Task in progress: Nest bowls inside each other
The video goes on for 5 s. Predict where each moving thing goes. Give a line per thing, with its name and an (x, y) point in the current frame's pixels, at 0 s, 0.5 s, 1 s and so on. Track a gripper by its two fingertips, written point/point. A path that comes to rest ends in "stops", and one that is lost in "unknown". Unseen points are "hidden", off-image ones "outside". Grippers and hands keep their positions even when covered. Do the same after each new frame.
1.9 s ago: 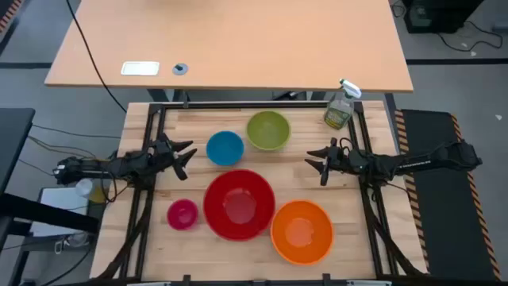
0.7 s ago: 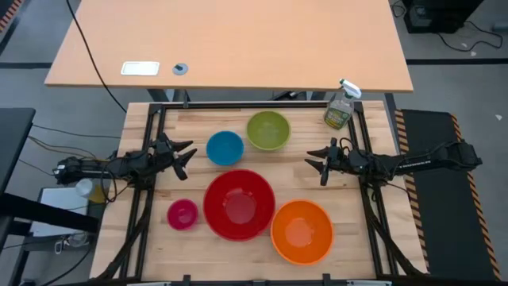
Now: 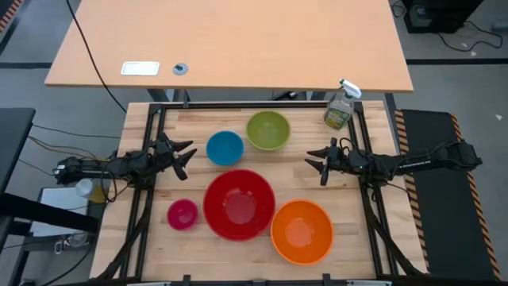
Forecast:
robot's left gripper: (193, 143)/(197, 150) (192, 140)/(193, 144) (186, 134)/(184, 135) (179, 123)/(177, 125) (193, 115)/(195, 119) (197, 128)/(202, 132) (192, 133)/(197, 139) (194, 138)/(198, 144) stops
robot's right gripper: (305, 158)/(307, 152) (305, 158)/(307, 152) (325, 127)/(323, 125) (336, 102)/(333, 99) (293, 118)/(292, 114) (297, 163)/(299, 156) (305, 190)/(310, 180) (310, 202)/(314, 191) (307, 209)/(310, 200) (309, 206)/(311, 203) (311, 207)/(311, 207)

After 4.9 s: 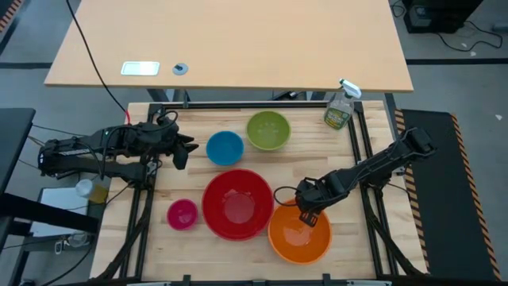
orange bowl: (299, 231) (303, 231) (306, 231) (261, 208) (233, 199) (235, 202) stops
robot's right gripper: (310, 207)/(310, 207) (314, 205)/(314, 205) (314, 207)/(314, 207) (274, 183)/(274, 183) (246, 174)/(246, 173) (248, 180)/(248, 180) (247, 181)/(248, 180) (250, 183)/(253, 177) (259, 162)/(262, 154) (264, 150)/(265, 142) (281, 123)/(287, 118)

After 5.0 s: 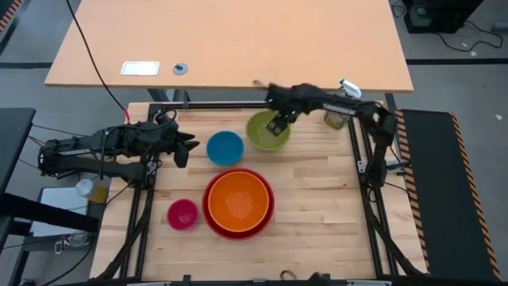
green bowl: (268, 130) (268, 130) (269, 132) (270, 133) (269, 132) (270, 134) (271, 135) (267, 141) (258, 157) (247, 182) (240, 199)
robot's right gripper: (279, 125)/(285, 120) (285, 120)/(292, 116) (282, 122)/(287, 118) (284, 122)/(284, 122) (281, 120)/(282, 120) (281, 119)/(282, 119) (281, 118)/(282, 117) (279, 124)/(279, 124) (273, 140)/(273, 140) (263, 159)/(263, 158) (247, 180)/(248, 179)

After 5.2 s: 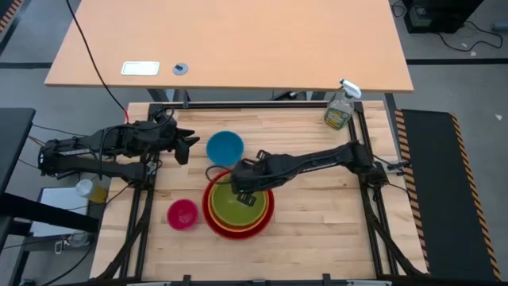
robot's left gripper: (195, 132)/(199, 138) (195, 132)/(199, 138) (195, 132)/(199, 138) (195, 132)/(199, 138) (195, 132)/(199, 138) (200, 144)/(204, 150) (203, 145)/(209, 146) (210, 147)/(216, 148) (212, 150)/(215, 151) (216, 149)/(216, 149) (224, 143)/(224, 143)
robot's right gripper: (249, 178)/(249, 177) (251, 179)/(252, 178) (250, 181)/(251, 179) (247, 186)/(251, 177) (250, 181)/(256, 170) (250, 164)/(256, 154) (249, 148)/(256, 139) (249, 154)/(255, 143) (249, 153)/(255, 142) (250, 151)/(255, 141) (275, 135)/(281, 125)

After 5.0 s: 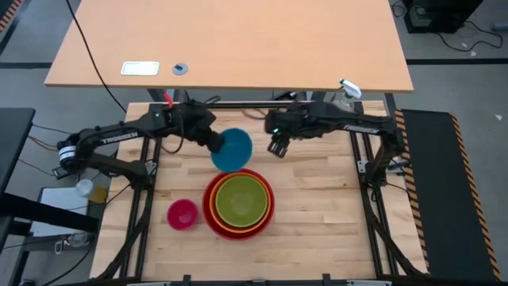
blue bowl: (231, 149) (239, 180) (240, 188) (241, 196) (242, 204) stops
robot's left gripper: (224, 143)/(224, 143) (231, 167)/(232, 167) (231, 186)/(231, 187) (232, 191)/(232, 192) (228, 189)/(235, 195) (206, 177)/(212, 184) (181, 189)/(184, 197) (177, 198)/(179, 206) stops
robot's right gripper: (275, 135)/(281, 125) (292, 130)/(298, 122) (290, 133)/(296, 125) (284, 134)/(289, 125) (283, 134)/(288, 125) (280, 133)/(285, 125) (271, 139)/(276, 132) (270, 135)/(276, 129) stops

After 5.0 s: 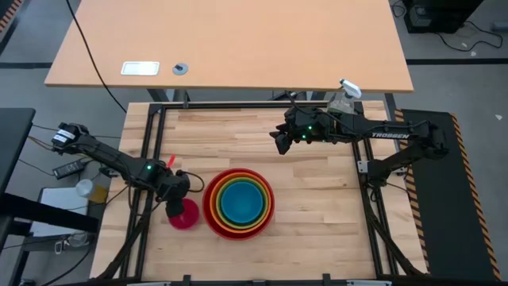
small pink bowl: (183, 214) (181, 213) (185, 210) (199, 201) (223, 194) (233, 200) (241, 204) stops
robot's left gripper: (178, 198)/(180, 204) (178, 201)/(178, 202) (181, 198)/(181, 198) (195, 187)/(195, 188) (225, 180)/(225, 180) (237, 182)/(237, 183) (239, 189)/(240, 193) (239, 181)/(242, 194) (235, 156)/(237, 170) (214, 142)/(218, 154) (199, 144)/(202, 151)
robot's right gripper: (270, 134)/(276, 128) (270, 133)/(276, 128) (270, 133)/(276, 128) (270, 133)/(276, 128) (279, 136)/(284, 133) (295, 123)/(302, 119) (300, 122)/(306, 118) (301, 125)/(306, 120) (314, 126)/(319, 123) (324, 123)/(328, 122) (334, 125)/(337, 125)

